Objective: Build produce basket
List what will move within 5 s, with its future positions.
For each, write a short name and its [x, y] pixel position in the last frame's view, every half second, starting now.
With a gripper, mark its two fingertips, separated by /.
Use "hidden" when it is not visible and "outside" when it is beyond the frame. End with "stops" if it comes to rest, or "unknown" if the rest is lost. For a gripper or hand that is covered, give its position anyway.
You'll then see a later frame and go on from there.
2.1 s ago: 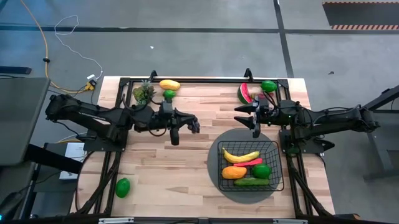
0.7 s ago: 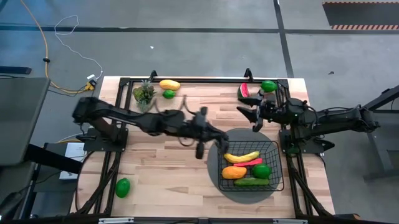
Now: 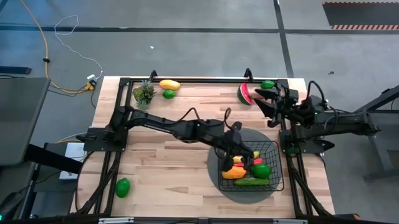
robot's left gripper: [253, 155]/[253, 155] [246, 157]/[246, 157] [250, 157]/[250, 157] [256, 156]/[256, 156] [261, 158]/[261, 158] [253, 163]/[253, 163] [250, 161]/[250, 162] [249, 155]/[248, 162] [250, 137]/[249, 145] [224, 115]/[223, 124] [190, 111]/[189, 119]
robot's right gripper: [254, 98]/[255, 90] [251, 100]/[252, 93] [251, 101]/[252, 93] [251, 101]/[252, 93] [249, 102]/[250, 94] stops

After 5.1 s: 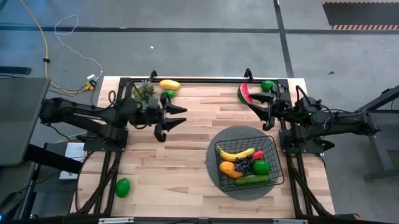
robot's right gripper: [248, 103]/[249, 95] [247, 105]/[248, 97] [247, 105]/[248, 98] [245, 108]/[245, 102] [251, 95]/[258, 96] [250, 94]/[255, 98] [246, 92]/[250, 97] [246, 93]/[249, 96] [250, 93]/[251, 96] [251, 95]/[251, 95] [250, 93]/[250, 93]

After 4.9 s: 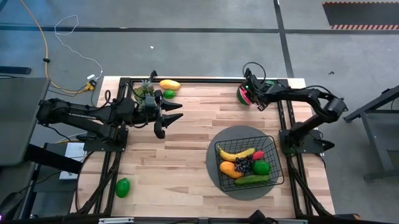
magenta pointed vegetable: hidden [259, 95] hidden hidden hidden hidden hidden [254, 87] [242, 97] [221, 113] [222, 111]
robot's right gripper: [248, 95]/[248, 95] [252, 88]/[253, 89] [249, 92]/[255, 93] [248, 91]/[253, 92] [249, 92]/[254, 93] [251, 95]/[252, 95] [252, 94]/[252, 94] [251, 85]/[251, 85] [234, 101]/[234, 101] [223, 130]/[223, 130] [223, 128]/[223, 128]

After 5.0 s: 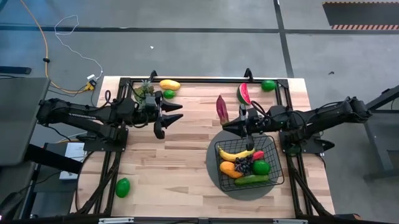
magenta pointed vegetable: [222, 111] [223, 116] [247, 145] [254, 154] hidden hidden hidden hidden [256, 155] stops
robot's right gripper: [223, 128]/[223, 128] [224, 133]/[224, 133] [245, 159]/[245, 159] [253, 162]/[253, 162] [246, 155]/[246, 155] [244, 154]/[244, 154] [244, 154]/[244, 154] [241, 152]/[247, 152] [247, 148]/[253, 142] [234, 135]/[237, 127] [220, 124]/[220, 114]

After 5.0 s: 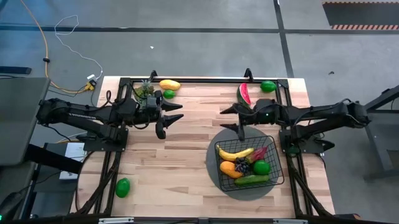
robot's left gripper: [183, 107]/[184, 115] [183, 107]/[184, 115] [182, 105]/[184, 114] [182, 104]/[184, 117] [182, 107]/[184, 119] [183, 108]/[184, 120] [182, 107]/[184, 118] [183, 107]/[184, 122] [183, 108]/[184, 122] [160, 139]/[169, 150] [132, 167]/[141, 180]
robot's right gripper: [220, 124]/[220, 114] [219, 118]/[219, 108] [219, 118]/[219, 108] [219, 118]/[219, 109] [221, 118]/[221, 117] [221, 114]/[221, 114] [224, 114]/[224, 114] stops

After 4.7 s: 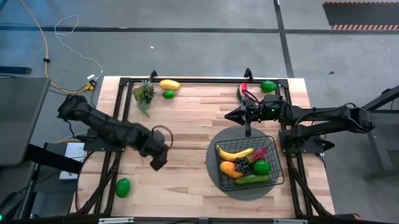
green avocado: [123, 188] [123, 188] [123, 188] [122, 191] [121, 195] [121, 197] [120, 197] [132, 187] [163, 162] [179, 132] [189, 108]
robot's left gripper: [148, 150]/[157, 161] [123, 174]/[132, 186] [116, 179]/[126, 191] [118, 183]/[128, 194] [118, 187]/[127, 199] [118, 188]/[126, 201] [118, 189]/[125, 200] [122, 190]/[127, 202] [161, 163]/[164, 173] [177, 91]/[179, 102] [187, 105]/[188, 113]

